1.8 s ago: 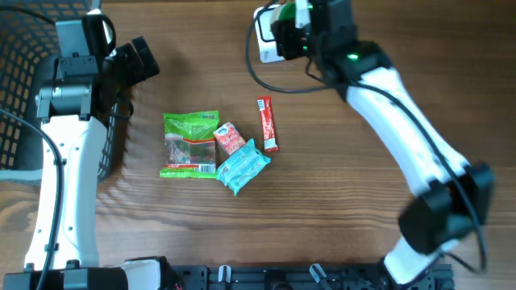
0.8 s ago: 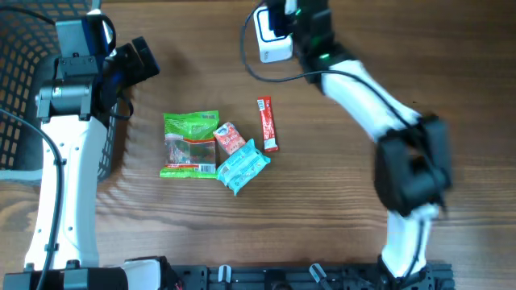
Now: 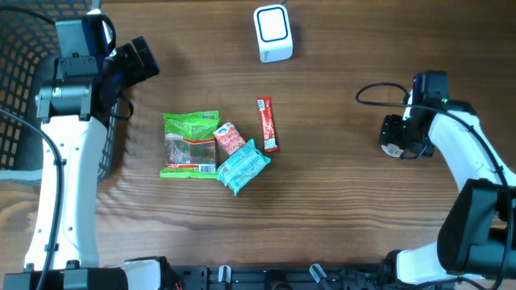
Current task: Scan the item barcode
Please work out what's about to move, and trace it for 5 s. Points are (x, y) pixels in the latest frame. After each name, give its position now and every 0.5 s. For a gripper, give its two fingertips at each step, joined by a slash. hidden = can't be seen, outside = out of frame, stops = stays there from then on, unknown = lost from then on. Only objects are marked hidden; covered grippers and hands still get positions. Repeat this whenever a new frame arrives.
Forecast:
red stick sachet: (268, 124) (268, 124) (268, 124) (276, 116) (290, 118) (306, 97) (296, 51) (283, 24) (283, 28) (300, 49) (351, 116)
right gripper: (383, 143)/(406, 155) (302, 131)/(307, 116) (273, 134)/(272, 116) (280, 132)/(280, 122) (299, 137)/(300, 132) (314, 115)/(316, 111) (298, 60)/(302, 57) (282, 32)/(288, 30) (284, 42)/(290, 40) (301, 63)/(307, 62) (348, 127)/(358, 126)

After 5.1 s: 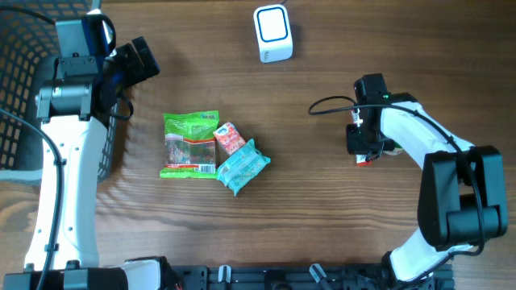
small jar with green lid: (396, 139) (423, 139) (434, 139) stops
red stick sachet: (360, 138) (375, 134) (382, 133) stops
teal wipes pack: (243, 167) (243, 167) (243, 167) (243, 167) (249, 163) (280, 145) (290, 139) (294, 140) (334, 68) (301, 17) (286, 7)
right gripper: (356, 150)/(367, 150) (316, 138)/(321, 123) (273, 148)/(273, 129) (251, 159)/(252, 149) (265, 154)/(265, 148) (305, 140)/(305, 136) (316, 135)/(316, 131) (318, 137)/(318, 133) (349, 63)/(350, 57) (297, 15)/(301, 12) (274, 7)/(278, 4)

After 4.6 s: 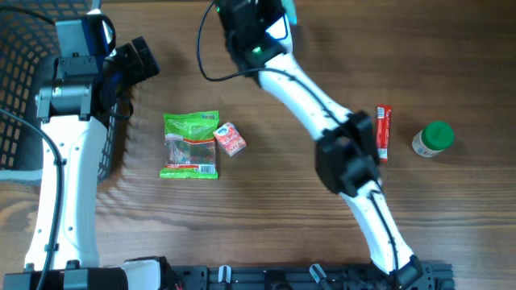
teal wipes pack: (284, 8) (287, 6) (291, 4) (305, 40) (328, 102) (350, 164) (358, 164) (367, 164) stops
right gripper: (274, 8)/(279, 6) (273, 7)/(278, 4) (273, 5)/(278, 2) (280, 41)/(291, 38) (292, 102)/(313, 99) (304, 163)/(335, 160) (271, 154)/(295, 148) (239, 146)/(255, 137) (224, 144)/(240, 132) (226, 144)/(242, 130) (241, 141)/(250, 124)

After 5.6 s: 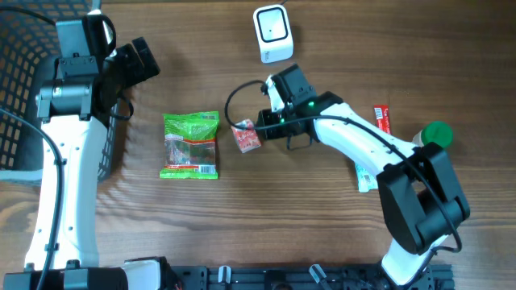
small pink tissue pack: (246, 136) (244, 136) (260, 126) (266, 131) (271, 136) (274, 139) stops
right gripper: (260, 137)/(260, 118) (252, 141)/(252, 128) (266, 133)/(266, 121) (266, 138)/(272, 129) (266, 143)/(277, 136) (267, 148)/(277, 140) (269, 152)/(268, 136) (273, 148)/(269, 129) (280, 140)/(277, 118) stops

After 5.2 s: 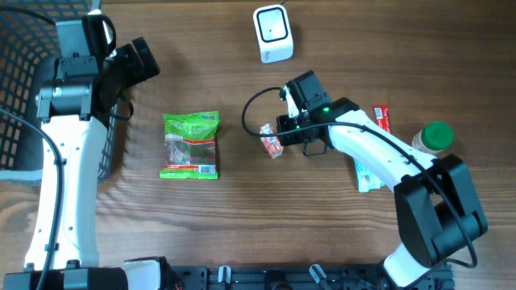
small pink tissue pack: (272, 140) (263, 145) (255, 150) (252, 151) (249, 152) (285, 112) (293, 114) (315, 66) hidden hidden hidden
right gripper: (281, 143)/(278, 120) (277, 151)/(274, 130) (265, 150)/(263, 135) (257, 151)/(255, 141) (256, 153)/(254, 145) (291, 114)/(291, 110) (300, 115)/(300, 112) (322, 71)/(322, 60) (272, 8)/(282, 5) (275, 21)/(283, 15) (309, 71)/(321, 67)

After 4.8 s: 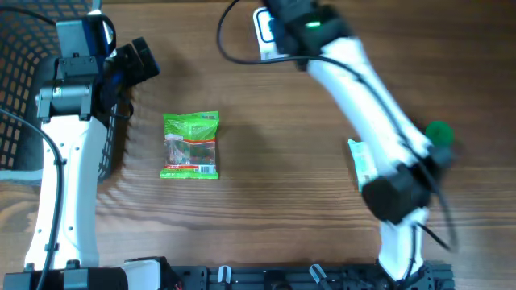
green snack bag: (190, 145) (190, 145) (190, 145) (218, 141) (246, 137) (265, 137) (267, 141) (266, 141) (260, 139) stops
right gripper: (276, 28)/(284, 22) (359, 135)/(376, 135) (370, 126)/(392, 126) (336, 131)/(349, 128) (302, 136)/(307, 130) (277, 146)/(276, 135) (267, 153)/(268, 136) (262, 148)/(264, 128) (257, 145)/(259, 126) stops

